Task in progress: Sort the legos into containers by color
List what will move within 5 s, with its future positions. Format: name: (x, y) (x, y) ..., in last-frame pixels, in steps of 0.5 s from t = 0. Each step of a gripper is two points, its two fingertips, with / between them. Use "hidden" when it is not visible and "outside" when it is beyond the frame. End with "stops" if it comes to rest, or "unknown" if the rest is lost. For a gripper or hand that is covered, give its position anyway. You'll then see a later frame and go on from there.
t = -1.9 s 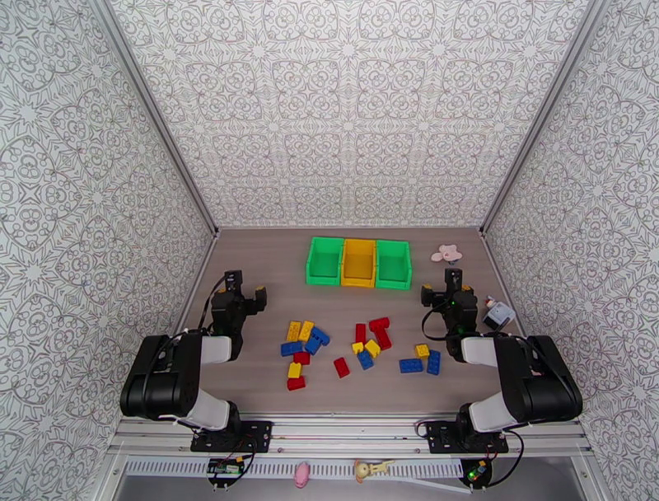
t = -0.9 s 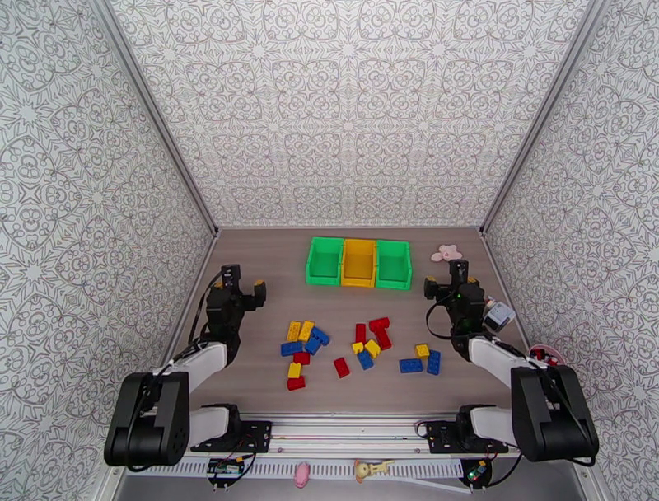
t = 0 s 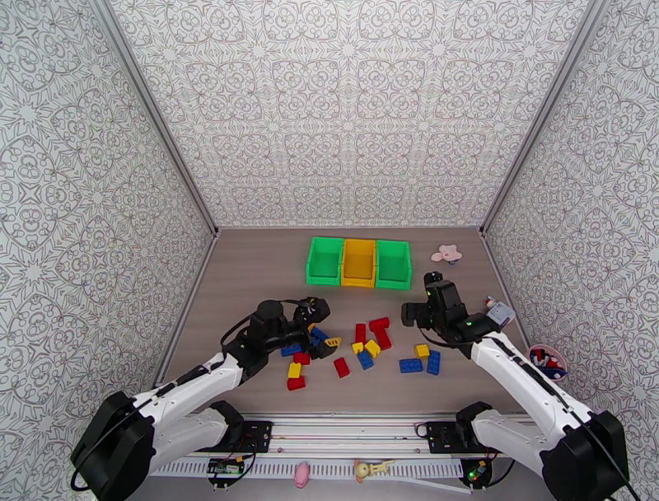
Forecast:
small yellow brick: (422, 350) (422, 350) (422, 350) (422, 350) hidden hidden hidden hidden hidden (387, 272) (387, 272)
left gripper: (321, 307)/(339, 341) (329, 312)/(342, 351) (337, 318)/(346, 361) (343, 321)/(350, 368) (341, 317)/(352, 364) (337, 313)/(360, 354) (336, 310)/(364, 348) (334, 310)/(362, 349) (329, 313)/(356, 354) (324, 315)/(350, 360) (322, 319)/(346, 364)
right gripper: (408, 313)/(441, 312) (410, 327)/(437, 326) (413, 340)/(433, 340) (414, 347)/(430, 347) (412, 332)/(425, 331) (397, 289)/(410, 288) (387, 264)/(399, 263) (382, 270)/(396, 268) (378, 291)/(394, 286) (374, 311)/(392, 303) (372, 325)/(389, 316)

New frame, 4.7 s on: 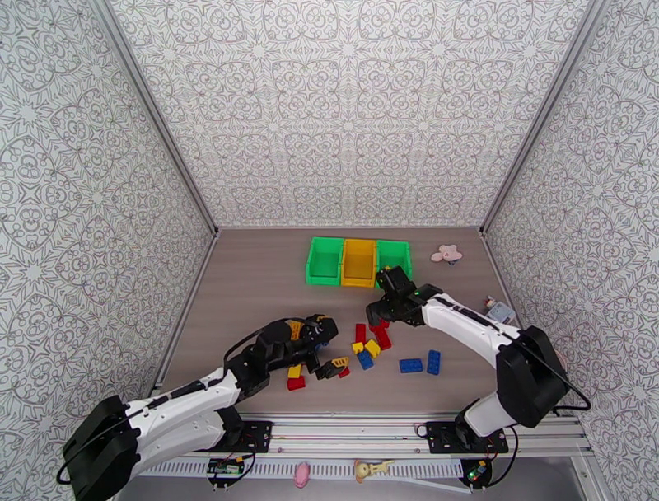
long red brick: (379, 324) (379, 324) hidden hidden hidden hidden hidden (354, 274) hidden hidden hidden
left gripper: (322, 316)/(347, 362) (322, 321)/(345, 365) (322, 321)/(345, 365) (322, 319)/(346, 363) (320, 313)/(346, 354) (316, 309)/(345, 347) (299, 316)/(325, 335) (282, 324)/(306, 323) (283, 331)/(303, 331) (286, 330)/(301, 331) (285, 322)/(299, 324)
right gripper: (373, 320)/(391, 310) (371, 328)/(387, 320) (374, 328)/(385, 320) (371, 308)/(382, 300) (360, 284)/(370, 276) (350, 269)/(364, 259) (349, 283)/(364, 262) (347, 298)/(364, 265) (342, 310)/(357, 280) (343, 310)/(358, 281) (349, 310)/(363, 281)

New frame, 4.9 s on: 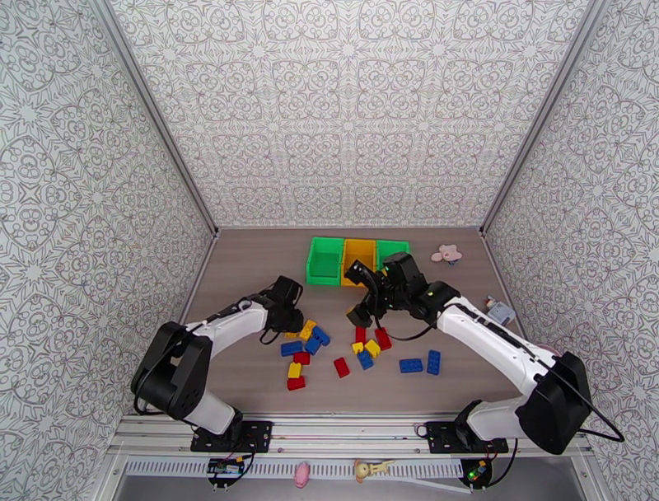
long yellow brick: (291, 328) hidden hidden hidden hidden hidden hidden hidden (392, 262) stops
left gripper: (284, 327)/(299, 329) (288, 304)/(303, 306) (303, 276)/(317, 278) (314, 257)/(327, 259) (318, 254)/(332, 256) (355, 253)/(369, 255) (373, 252)/(386, 254) (361, 252)/(380, 262) (352, 258)/(375, 276) (356, 288)/(375, 317) (366, 295)/(375, 324)
right gripper: (348, 309)/(361, 281) (355, 311)/(370, 279) (353, 295)/(375, 264) (352, 293)/(374, 262) (354, 291)/(377, 261) (375, 289)/(404, 264) (386, 290)/(418, 268) (400, 302)/(433, 290) (412, 319)/(445, 316) (420, 353)/(444, 358) (423, 358)/(441, 362)

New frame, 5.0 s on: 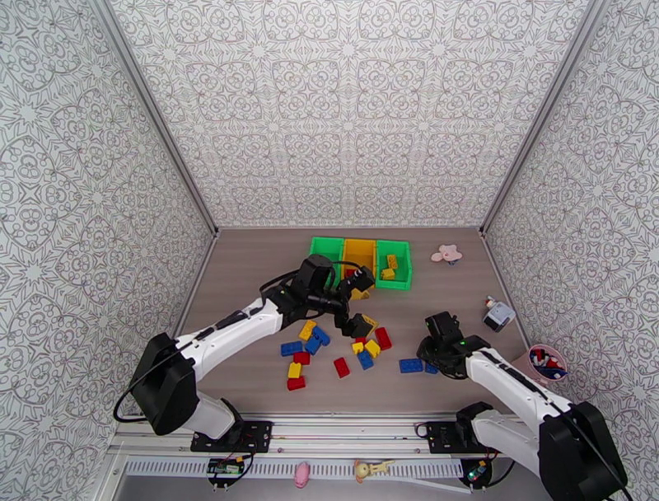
long blue brick: (432, 362) (429, 360) (414, 327) (379, 287) hidden hidden hidden (323, 260) stops
left gripper: (366, 295)/(375, 324) (364, 298)/(373, 328) (342, 292)/(359, 322) (313, 289)/(338, 319) (299, 290)/(329, 315) (296, 297)/(325, 314) (295, 305)/(321, 314) (293, 313)/(318, 314) (296, 318)/(317, 320) (299, 323)/(316, 326) (307, 319)/(320, 323)
right gripper: (423, 358)/(441, 362) (422, 358)/(437, 362) (407, 325)/(422, 329) (367, 280)/(380, 282) (337, 258)/(350, 258) (337, 263)/(353, 257) (344, 275)/(365, 262) (352, 287)/(377, 266) (354, 288)/(378, 268) (355, 290)/(380, 270) (359, 291)/(385, 272)

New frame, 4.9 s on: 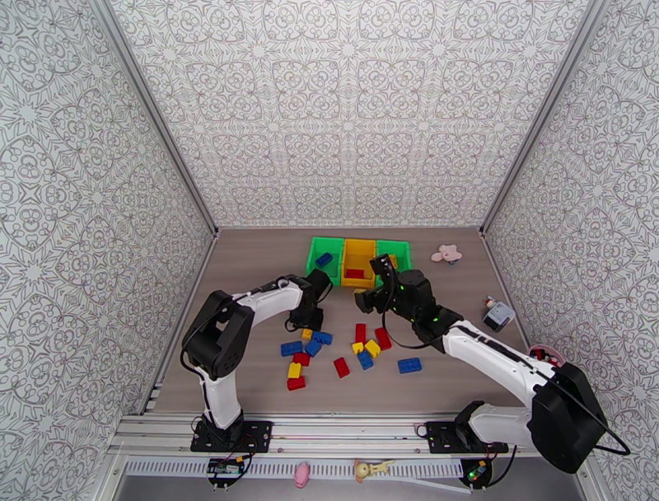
long yellow brick: (308, 330) (336, 289) (363, 258) (381, 250) (386, 255) (391, 259) stops
left gripper: (302, 327)/(315, 331) (329, 286)/(342, 291) (356, 256)/(369, 261) (369, 251)/(383, 258) (358, 264)/(376, 274) (348, 277)/(370, 290) (337, 293)/(361, 308) (325, 316)/(346, 328) (317, 332)/(333, 342) (318, 328)/(332, 337) (322, 305)/(335, 314)
right gripper: (356, 292)/(381, 271) (370, 290)/(399, 273) (382, 289)/(413, 275) (387, 292)/(418, 279) (385, 298)/(416, 285) (384, 304)/(415, 292) (381, 310)/(412, 298) (376, 318)/(406, 303) (373, 324)/(402, 308) (373, 325)/(403, 310) (374, 314)/(404, 303)

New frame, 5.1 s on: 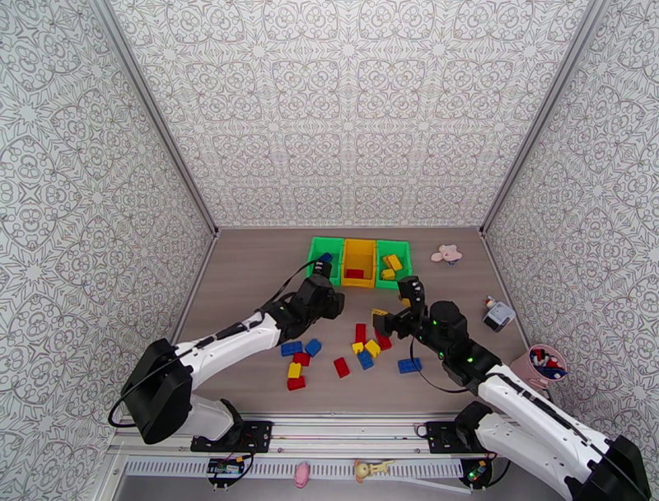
left gripper: (323, 300)/(336, 308) (318, 271)/(331, 278) (318, 259)/(332, 266) (314, 260)/(336, 266) (310, 275)/(340, 291) (326, 305)/(347, 339) (331, 308)/(346, 355) (332, 311)/(345, 359) (331, 310)/(345, 356) (326, 304)/(344, 341) (321, 298)/(343, 330)
right gripper: (374, 311)/(405, 301) (366, 307)/(396, 295) (360, 302)/(388, 289) (363, 301)/(391, 287) (374, 303)/(401, 292) (375, 316)/(399, 307) (373, 334)/(392, 329) (375, 338)/(390, 334) (374, 334)/(388, 329) (369, 306)/(383, 302) (357, 279)/(370, 276)

